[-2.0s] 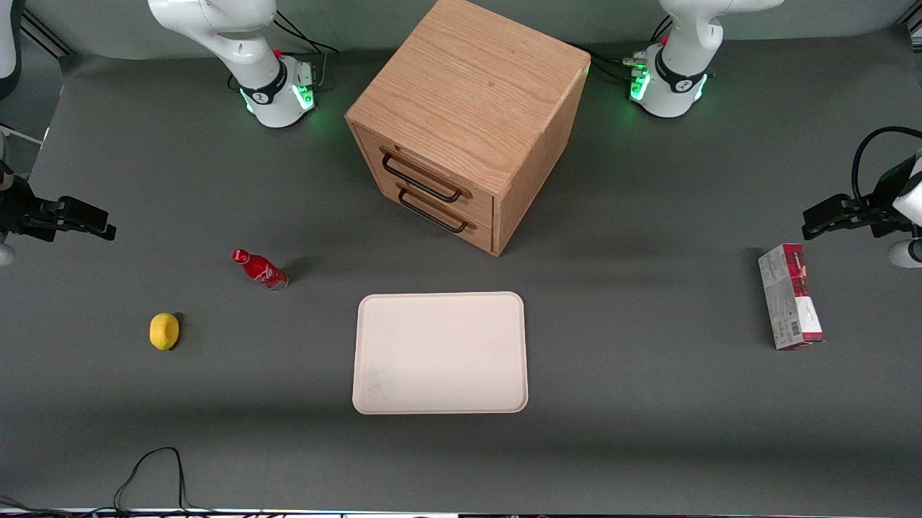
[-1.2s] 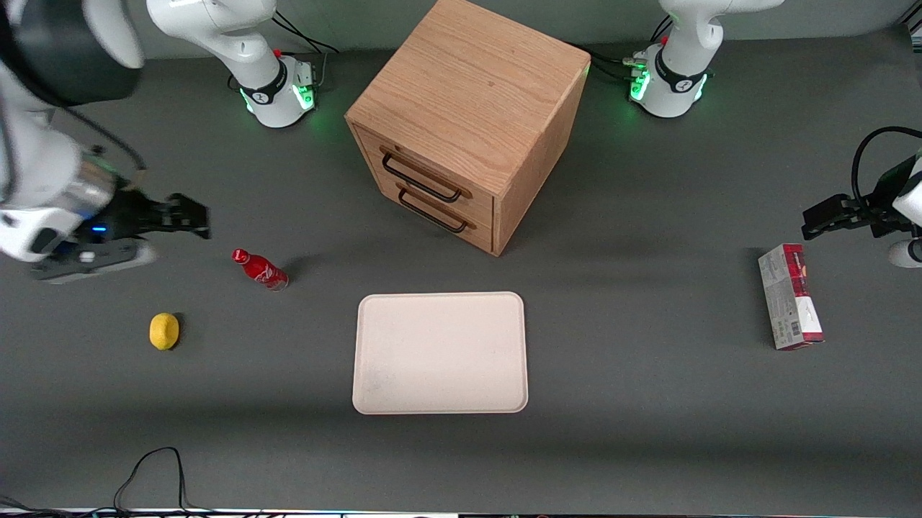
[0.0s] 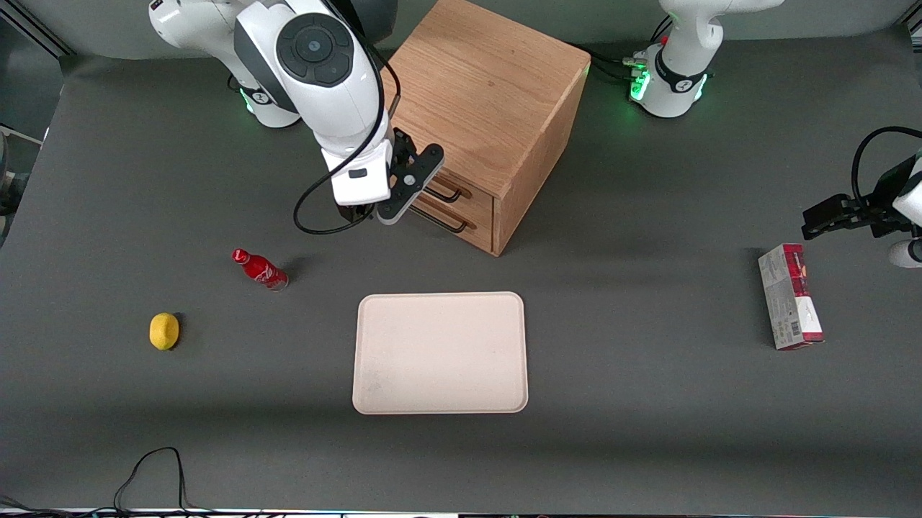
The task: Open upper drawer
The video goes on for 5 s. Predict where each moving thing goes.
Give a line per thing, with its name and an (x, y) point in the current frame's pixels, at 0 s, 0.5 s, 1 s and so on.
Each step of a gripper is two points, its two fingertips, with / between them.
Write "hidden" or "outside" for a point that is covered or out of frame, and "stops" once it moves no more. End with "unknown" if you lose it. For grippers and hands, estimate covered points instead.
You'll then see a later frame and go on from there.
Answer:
wooden upper drawer with black handle: (454, 127) (454, 127) (454, 127) (454, 127) (454, 127) (454, 127) (452, 129) (448, 136) (444, 143) (439, 151) (433, 160)
gripper: (369, 214)/(402, 174) (383, 208)/(409, 164) (384, 217)/(407, 173) (393, 223)/(415, 181) (400, 218)/(420, 178) (399, 221)/(419, 181) (401, 224)/(421, 185) (400, 226)/(420, 188) (382, 243)/(405, 206) (374, 255)/(399, 218) (372, 263)/(396, 224)

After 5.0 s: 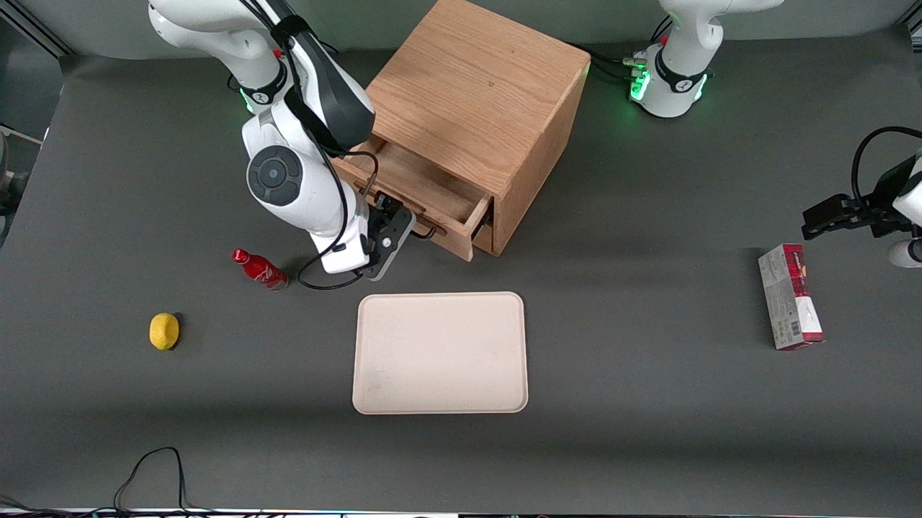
wooden upper drawer with black handle: (434, 158) (423, 175) (415, 188) (405, 204) (397, 215) (393, 222) (392, 224) stops
gripper: (373, 262)/(397, 223) (358, 278)/(384, 240) (346, 289)/(372, 251) (332, 302)/(360, 264) (318, 315)/(348, 278) (307, 325)/(338, 288) (298, 332)/(330, 296) (295, 328)/(327, 290) (273, 324)/(307, 284) (169, 300)/(221, 267) (74, 270)/(133, 256)

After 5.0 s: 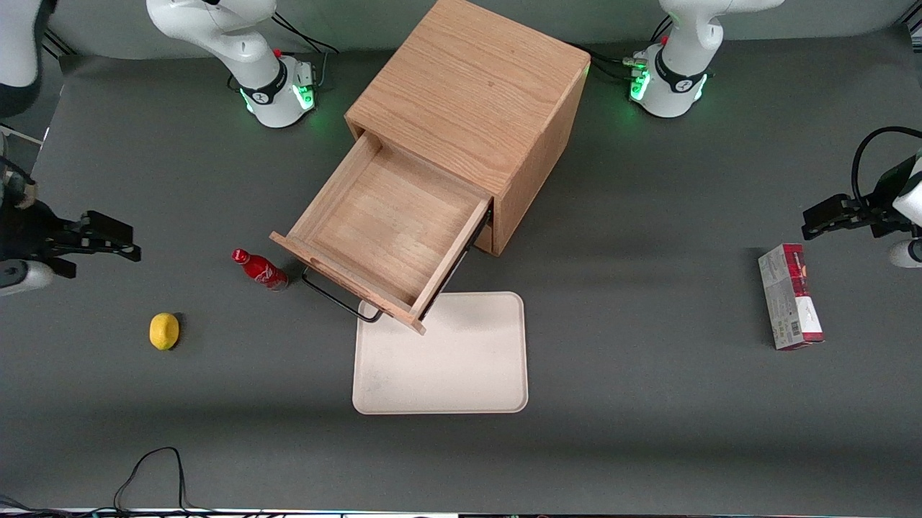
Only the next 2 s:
gripper: (79, 272)/(138, 256) (54, 239)/(110, 231) (52, 242)/(109, 235) stops

